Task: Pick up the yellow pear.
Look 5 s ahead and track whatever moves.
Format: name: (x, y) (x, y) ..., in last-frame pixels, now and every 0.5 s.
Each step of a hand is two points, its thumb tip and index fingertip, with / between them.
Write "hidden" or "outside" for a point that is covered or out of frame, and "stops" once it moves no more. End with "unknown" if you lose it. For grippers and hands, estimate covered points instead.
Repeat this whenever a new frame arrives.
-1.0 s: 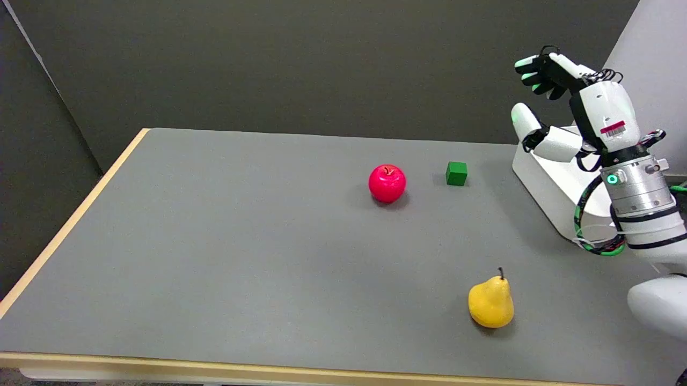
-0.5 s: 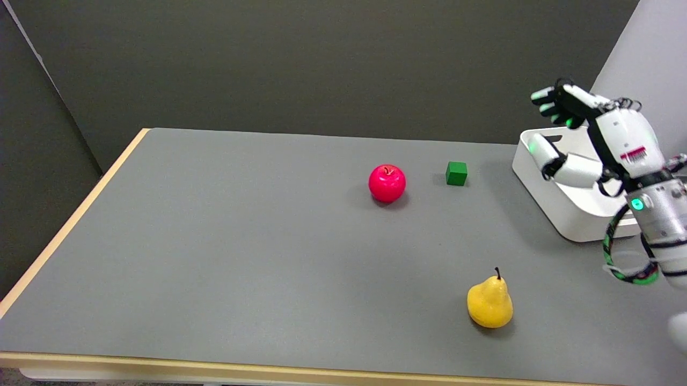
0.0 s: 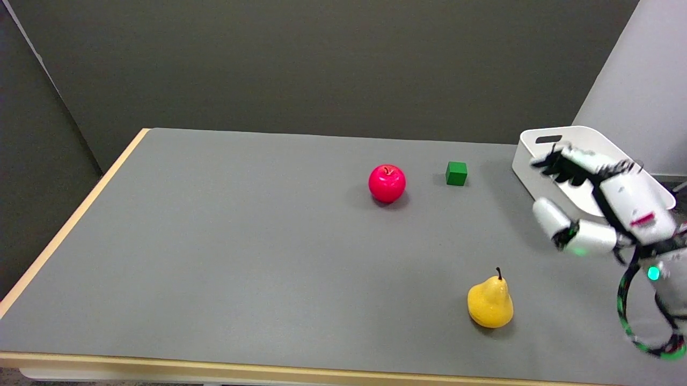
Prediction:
five-fingered robot hand: (539, 204)/(534, 163) (518, 250)/(509, 204) (498, 296)/(484, 244) (487, 315)/(471, 264) (482, 316)/(467, 268) (477, 317)/(462, 273) (468, 311)/(465, 283) (460, 302)/(468, 286) (453, 283)/(466, 264) (455, 271)/(453, 243) (470, 276)/(464, 237)

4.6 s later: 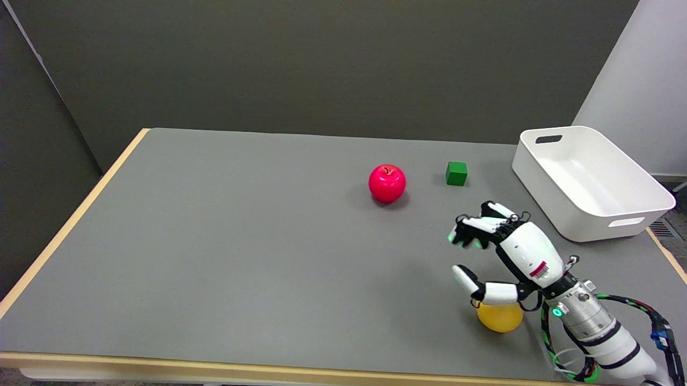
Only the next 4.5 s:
yellow pear: (500, 308) (500, 308) (500, 308) (500, 308) (500, 308) (500, 308) (498, 309) (496, 309) (503, 303) (520, 267)
five-fingered robot hand: (455, 268)/(451, 239) (474, 278)/(467, 237) (493, 288)/(484, 234) (526, 278)/(503, 231) (542, 273)/(505, 232) (536, 278)/(491, 241) (515, 291)/(473, 256) (492, 300)/(465, 269) (477, 301)/(472, 278) (487, 267)/(491, 239)

